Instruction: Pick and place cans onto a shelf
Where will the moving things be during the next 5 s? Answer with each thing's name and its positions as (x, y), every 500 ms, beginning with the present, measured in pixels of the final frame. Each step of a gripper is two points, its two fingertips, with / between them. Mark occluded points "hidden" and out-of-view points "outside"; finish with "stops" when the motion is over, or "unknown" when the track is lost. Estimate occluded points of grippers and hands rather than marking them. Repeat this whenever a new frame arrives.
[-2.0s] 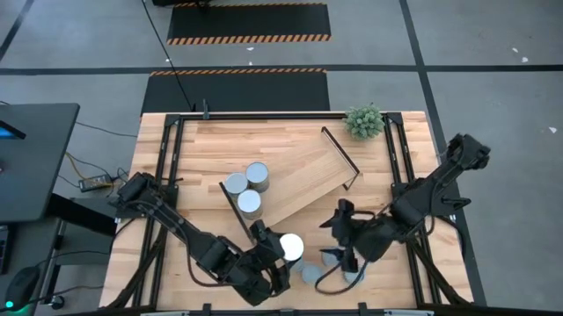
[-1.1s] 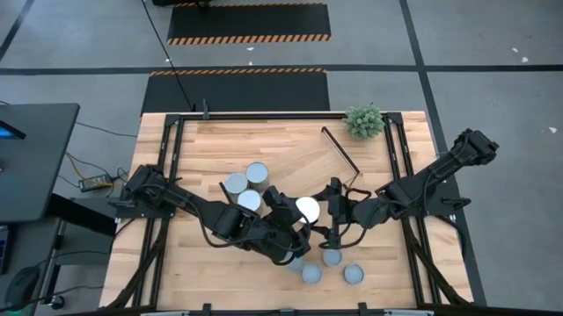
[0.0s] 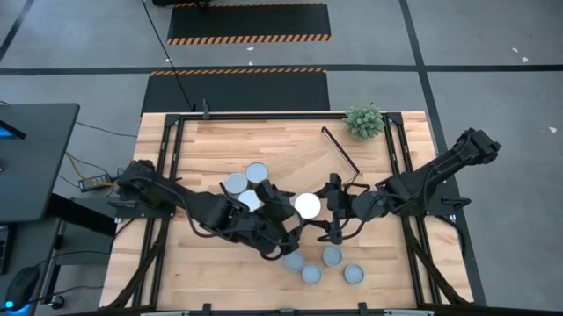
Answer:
large can with silver lid: (306, 210) (299, 212) (292, 206) (284, 200) (279, 196) (281, 196) (281, 197) (279, 197) (270, 197) stops
robot's left gripper: (295, 194)/(308, 221) (267, 198)/(277, 224) (251, 196)/(258, 213) (250, 192)/(255, 204) (250, 192)/(255, 204) (250, 192)/(255, 204) (250, 193)/(254, 205) (251, 194)/(255, 206) (244, 187)/(249, 199) (246, 202)/(249, 214) (255, 227)/(256, 235)
robot's right gripper: (304, 220)/(306, 198) (297, 225)/(297, 202) (280, 217)/(282, 196) (275, 208)/(277, 189) (278, 208)/(280, 189) (279, 210)/(280, 187) (289, 214)/(289, 190) (295, 199)/(299, 176) (285, 195)/(291, 173) (295, 210)/(299, 186) (305, 240)/(307, 215)

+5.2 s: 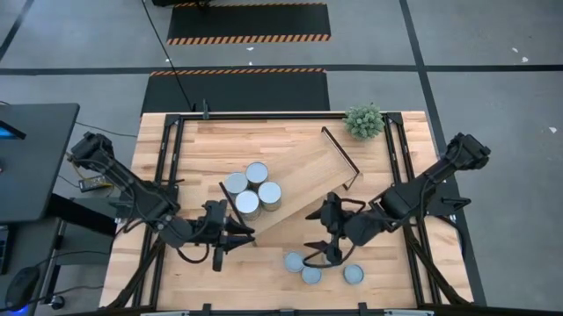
small grey can: (294, 261) (294, 261) (294, 261) hidden hidden hidden hidden (306, 228) (305, 214) (302, 189) (297, 186)
robot's left gripper: (255, 232)/(255, 238) (249, 242)/(248, 247) (247, 244)/(247, 249) (246, 244)/(245, 249) (246, 244)/(245, 249) (246, 244)/(245, 249) (246, 244)/(245, 249) (246, 242)/(246, 247) (246, 240)/(246, 245) stops
robot's right gripper: (304, 244)/(307, 219) (290, 268)/(291, 240) (288, 276)/(290, 250) (286, 273)/(290, 248) (286, 273)/(290, 247) (290, 274)/(294, 249) (291, 272)/(292, 254) (303, 256)/(300, 235) (301, 212)/(298, 192) (303, 199)/(295, 181) (299, 198)/(290, 177)

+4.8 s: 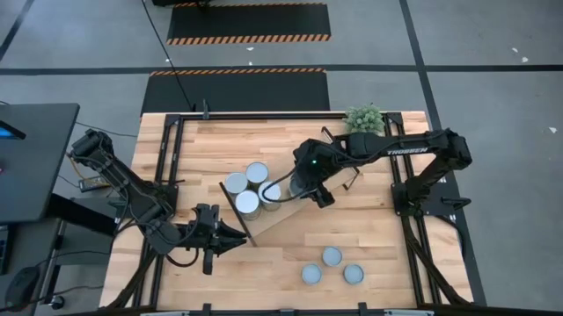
small grey can: (299, 186) (296, 186) (296, 185) (293, 186) (288, 188) stops
robot's right gripper: (301, 198)/(293, 180) (298, 198)/(289, 175) (313, 191)/(306, 167) (306, 183)/(304, 160) (305, 183)/(304, 160) (314, 215)/(313, 190) (319, 260)/(317, 235) (325, 279)/(320, 253) (331, 272)/(324, 247) (334, 268)/(328, 246) (332, 263)/(327, 246)

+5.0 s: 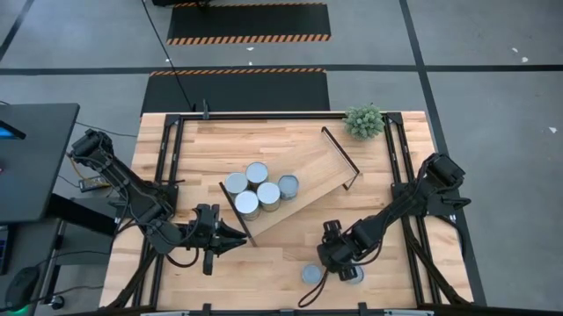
small grey can: hidden (331, 228) (318, 193) (315, 189) (311, 186) (307, 182) stops
robot's right gripper: (332, 263)/(327, 246) (334, 237)/(329, 219) (320, 201)/(318, 182) (311, 191)/(308, 173) (308, 193)/(305, 174) (308, 195)/(304, 175) (313, 196)/(308, 173) (318, 184)/(315, 161) (318, 174)/(315, 151) (317, 187)/(310, 165) (310, 193)/(303, 171)

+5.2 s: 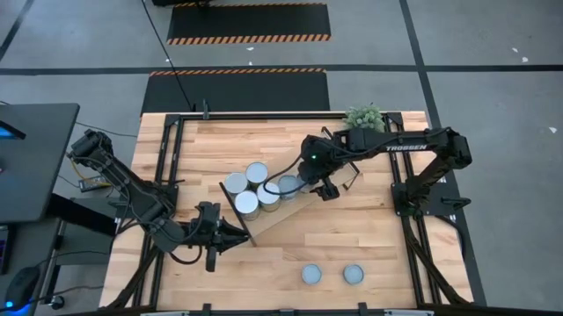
small grey can: (311, 273) (311, 273) (311, 273) (311, 273) hidden hidden hidden hidden hidden (314, 160) (305, 156)
robot's left gripper: (248, 234)/(248, 238) (248, 234)/(248, 239) (248, 234)/(248, 239) (248, 234)/(248, 239) (248, 235)/(248, 240) (248, 236)/(248, 241) (248, 237)/(248, 241) (248, 237)/(248, 241) (246, 240)/(246, 244) (248, 235)/(248, 239) (248, 202)/(249, 205)
robot's right gripper: (310, 192)/(303, 171) (311, 192)/(305, 169) (323, 240)/(315, 215) (322, 275)/(314, 249) (311, 290)/(301, 266) (316, 285)/(304, 263) (314, 285)/(305, 266) (320, 259)/(313, 241) (319, 209)/(319, 190) (314, 168)/(316, 149) (306, 144)/(307, 127)

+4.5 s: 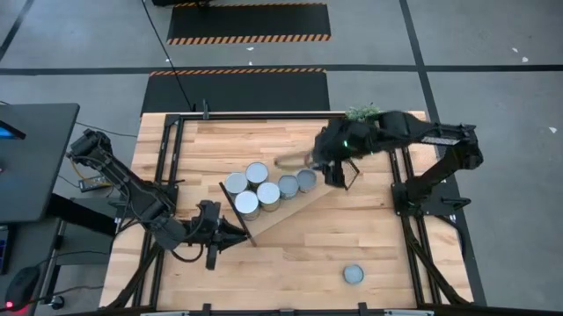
small grey can: (314, 160) (305, 156) (296, 152) (292, 152) (295, 158) (296, 159) (296, 159) (296, 159) (295, 159) (293, 162) (288, 166)
robot's left gripper: (248, 235)/(248, 239) (248, 202)/(249, 205) stops
robot's right gripper: (314, 168)/(316, 149) (306, 144)/(307, 127) (293, 147)/(292, 131) (292, 164)/(290, 149) (297, 168)/(292, 152) (297, 169)/(291, 151) (297, 168)/(292, 149) (299, 154)/(295, 134) (312, 148)/(313, 128) (306, 168)/(304, 148) (303, 155)/(304, 136)

